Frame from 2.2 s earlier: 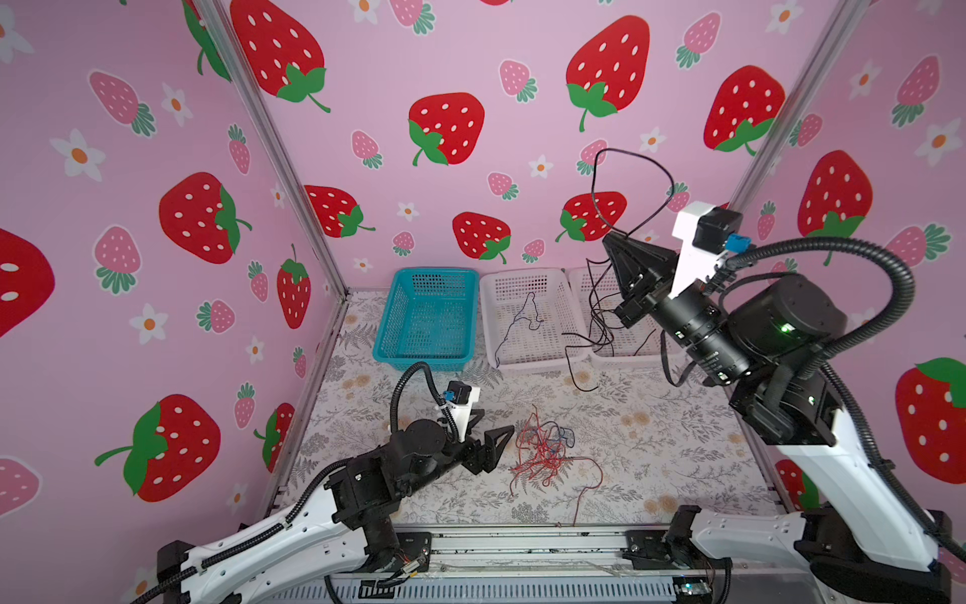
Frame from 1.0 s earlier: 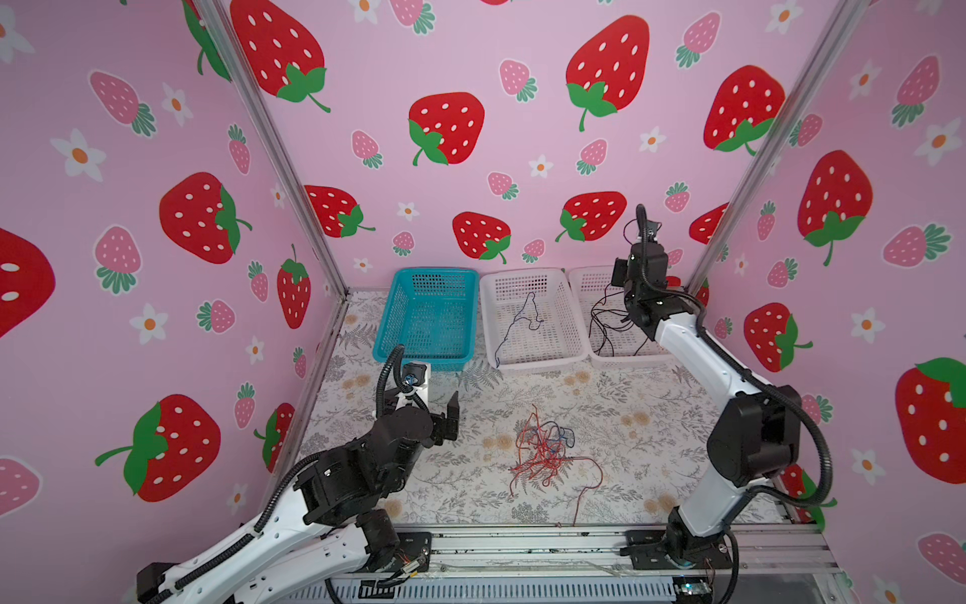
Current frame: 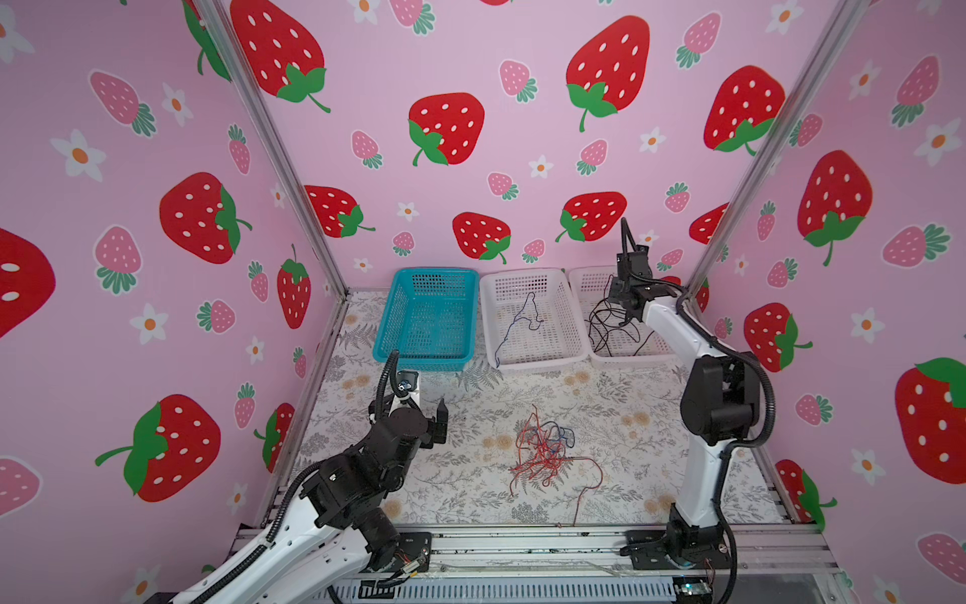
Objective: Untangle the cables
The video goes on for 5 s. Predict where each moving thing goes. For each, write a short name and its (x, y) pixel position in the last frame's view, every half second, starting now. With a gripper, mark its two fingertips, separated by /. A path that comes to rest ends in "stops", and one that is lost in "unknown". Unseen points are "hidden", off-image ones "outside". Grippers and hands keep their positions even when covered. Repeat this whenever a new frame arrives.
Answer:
blue cable: (522, 322) (522, 322) (522, 320) (521, 318) (524, 318) (526, 323) (527, 327) (532, 331) (539, 333) stops
robot's left gripper: (401, 396)/(444, 401) (398, 396)/(442, 400) (397, 397)/(441, 402) (397, 397)/(441, 402) (397, 397)/(441, 402) (399, 398)/(442, 402) (399, 398)/(443, 402) (399, 398)/(443, 403) (406, 399)/(449, 406) (465, 414)/(501, 425) (505, 439)/(532, 448)
robot's right gripper: (622, 287)/(636, 290) (559, 298)/(575, 301) (504, 326)/(517, 329) (502, 329)/(504, 330) (503, 316)/(504, 316) (505, 323)/(506, 323) (503, 315)/(516, 314) (515, 311)/(534, 306) (538, 371)/(555, 364) (548, 429)/(562, 420) (541, 439)/(554, 430)

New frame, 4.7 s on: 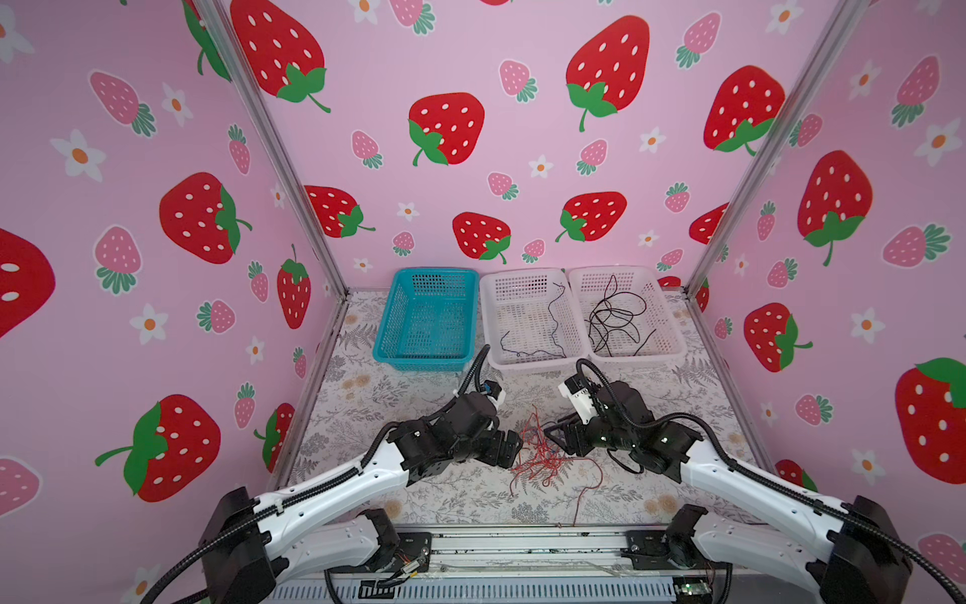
red cable: (533, 444) (533, 444) (533, 444) (527, 426) (505, 396) (500, 387) (500, 388) (499, 389) (494, 393) (481, 398) (481, 399)
red cable: (571, 473) (571, 473) (571, 473) (569, 471) (558, 463) (549, 461) (543, 461) (539, 460) (529, 456) (536, 454) (550, 456)
red cable: (539, 456) (539, 456) (537, 459) (533, 456) (516, 429) (513, 424) (509, 427) (506, 428) (496, 431) (511, 426) (520, 420)
blue cable: (555, 438) (555, 438) (555, 438) (549, 436) (521, 422) (515, 418) (513, 417) (511, 418) (500, 421) stops
robot's left gripper: (493, 430)/(525, 441) (513, 444)/(531, 449) (524, 444)/(527, 444) (517, 431)/(518, 431) (493, 402)/(493, 402) (491, 405)/(491, 406) (492, 406)/(493, 406) (492, 406)/(493, 406) (486, 407)/(487, 407) (444, 407)/(445, 407) (428, 408)/(429, 408)
robot's right gripper: (544, 434)/(557, 425) (541, 445)/(553, 436) (534, 443)/(545, 436) (539, 437)/(541, 436) (543, 441)/(545, 440) (545, 433)/(552, 423) (530, 449)/(534, 438) (515, 450)/(521, 440) (516, 435)/(517, 435) (535, 431)/(536, 430) (557, 433)/(557, 433)

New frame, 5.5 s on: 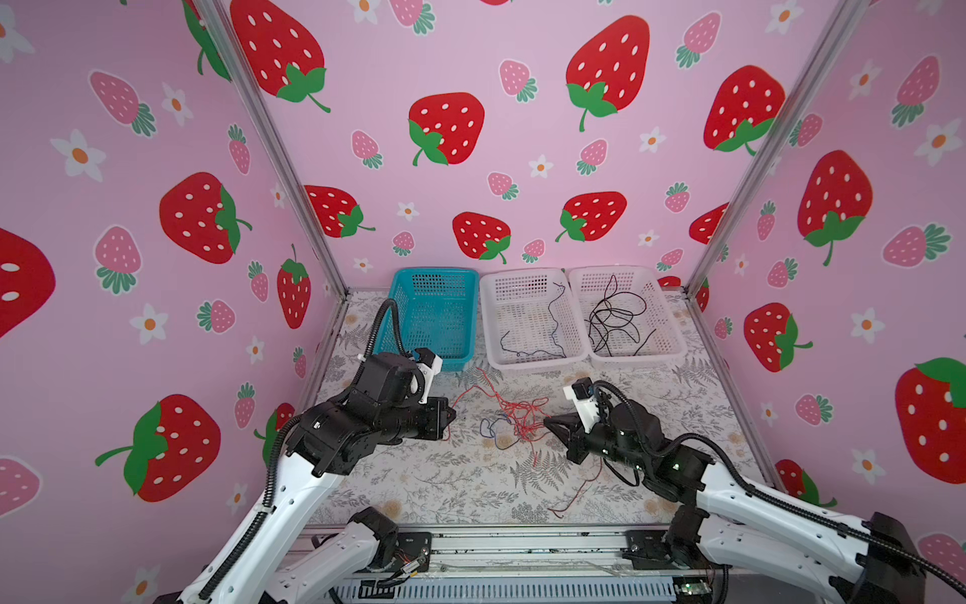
red cable: (488, 400) (485, 397) (482, 407) (481, 417) (486, 415) (494, 397) (486, 374) (447, 339) (423, 333) (427, 331) (431, 325)
red cable: (565, 461) (539, 442) (536, 441) (532, 438) (534, 436) (545, 441) (552, 447) (552, 455) stops
red cable: (524, 415) (512, 388) (507, 390) (500, 391) (509, 392) (533, 404) (549, 414) stops
blue cable: (497, 426) (488, 406) (490, 414) (482, 422) (486, 422) (513, 422) (531, 424) stops
robot's left gripper: (458, 413)/(459, 413) (466, 420)/(466, 420) (462, 443)/(462, 443) (479, 462)/(480, 463) (478, 464)/(478, 464) (454, 462)/(454, 462) (459, 404)/(459, 405) (432, 341)/(432, 341) (428, 331)/(429, 331) (432, 333)/(432, 333) (423, 319)/(436, 315)
robot's right gripper: (545, 421)/(545, 421) (531, 391)/(531, 391) (537, 383)/(538, 383) (515, 388)/(516, 388) (542, 370)/(543, 370) (566, 413)/(567, 413) (574, 418)/(575, 418) stops

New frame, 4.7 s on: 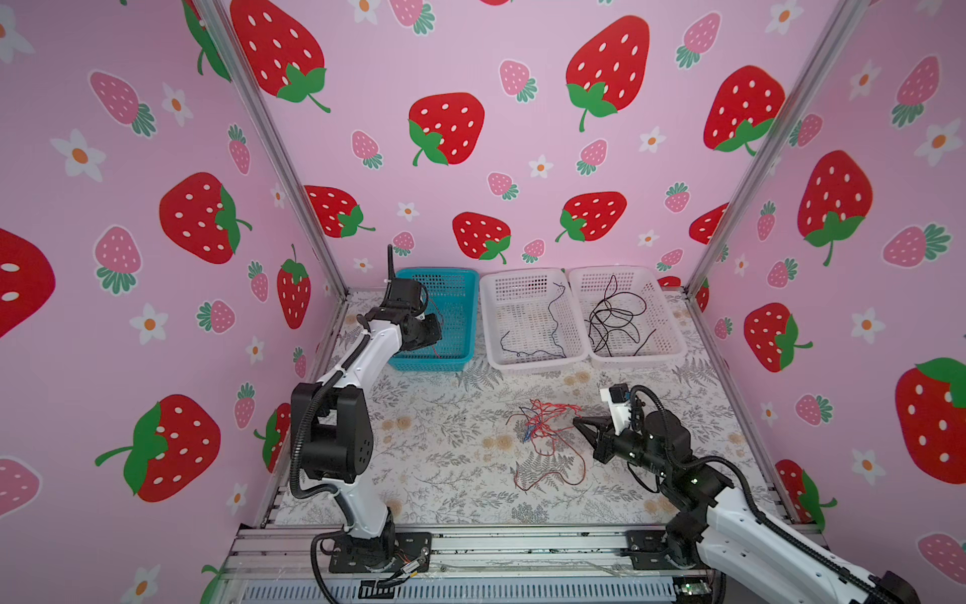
red cable: (552, 461) (552, 461) (548, 457) (532, 447) (517, 447) (511, 458) (507, 465) (504, 471) (490, 464) (477, 455) (462, 458)
red cable: (545, 420) (545, 416) (546, 405) (550, 391) (557, 384) (562, 383) (561, 386) (560, 394) (558, 396) (564, 392) (592, 376)
blue cable: (530, 429) (529, 427) (526, 418) (524, 404) (527, 398) (528, 398) (522, 402) (515, 414) (510, 415) (518, 412) (549, 396)
robot's left gripper: (430, 335)/(435, 333) (422, 330)/(437, 324) (467, 401)/(482, 399) (499, 426)/(511, 430) (508, 432)/(524, 447) (530, 423)/(546, 443) (522, 411)/(541, 437) (526, 407)/(545, 429) (524, 407)/(528, 412) (526, 412)/(526, 412) (504, 409)/(505, 409)
robot's right gripper: (573, 421)/(574, 421) (573, 422)/(574, 422) (573, 405)/(574, 405) (577, 393)/(577, 393) (583, 384)/(583, 384) (589, 382)/(589, 382) (590, 382)/(590, 381) (585, 389)/(585, 389) (585, 391)/(584, 391) (586, 388)/(586, 388) (625, 369)/(624, 368)

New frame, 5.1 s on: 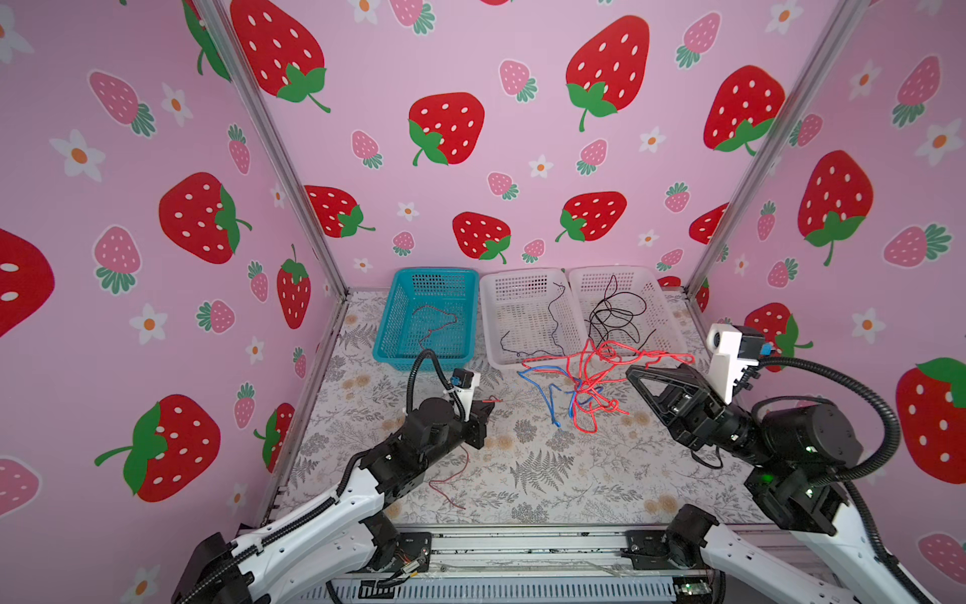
red cable: (459, 459) (439, 371) (432, 320) stops
red cable: (598, 373) (578, 383) (564, 392) (559, 396) (554, 401) (556, 403) (554, 398) (548, 398) (542, 406) (540, 412) (532, 423)
blue cable: (555, 393) (543, 398) (533, 404) (529, 408) (522, 412) (523, 413) (523, 410) (523, 414) (523, 426) (520, 427) (503, 439)
robot's left gripper: (494, 401)/(494, 401) (443, 304)/(443, 304) (442, 279)/(443, 280) (442, 285)/(442, 285) (441, 277)/(441, 277) (424, 286)/(442, 288) (407, 287)/(432, 284) (473, 367)/(490, 371) (509, 399)/(523, 410) (522, 405)/(528, 410) (505, 414)/(505, 414)
robot's right gripper: (624, 369)/(624, 369) (591, 389)/(591, 389) (590, 391)/(590, 390) (585, 394)/(585, 394) (575, 400)/(576, 400) (579, 401)/(580, 401) (575, 397)/(576, 396) (572, 402)/(572, 402) (566, 407)/(566, 407) (563, 412)/(563, 412) (575, 411)/(576, 411)

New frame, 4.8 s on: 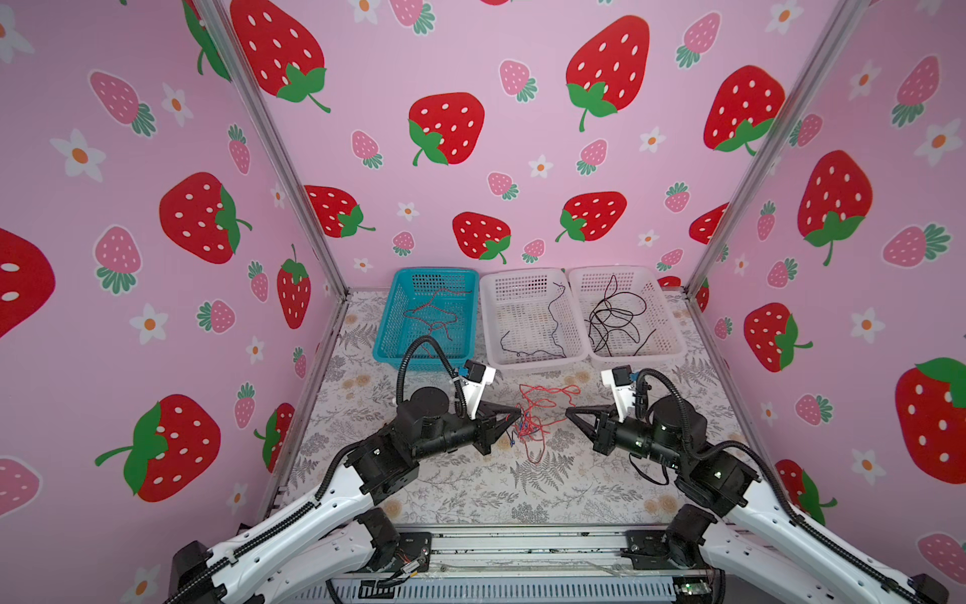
red cable: (539, 415) (522, 435) (521, 433) (517, 426) (515, 441) (521, 451) (516, 447) (533, 420) (550, 400) (536, 436) (527, 458)
blue cable: (518, 426) (480, 458) (460, 438) (486, 427) (498, 435) (499, 440) (495, 442) (499, 451) (500, 460) (484, 457) (489, 448)
robot's left gripper: (519, 410)/(520, 410) (479, 416)/(480, 416) (456, 409)/(456, 409) (483, 407)/(484, 407) (495, 406)/(495, 406) (498, 408)/(498, 408) (495, 409)/(495, 409) (484, 416)/(484, 416) (474, 433)/(474, 433) (469, 426)/(470, 426) (464, 408)/(465, 408)
robot's right gripper: (567, 412)/(567, 411) (584, 420)/(585, 420) (588, 428)/(589, 428) (582, 408)/(593, 404) (532, 444)/(535, 434) (518, 439)/(521, 434) (513, 435)/(518, 425) (537, 411)/(537, 410) (573, 381)/(574, 381) (537, 430)/(537, 429) (529, 476)/(529, 476)

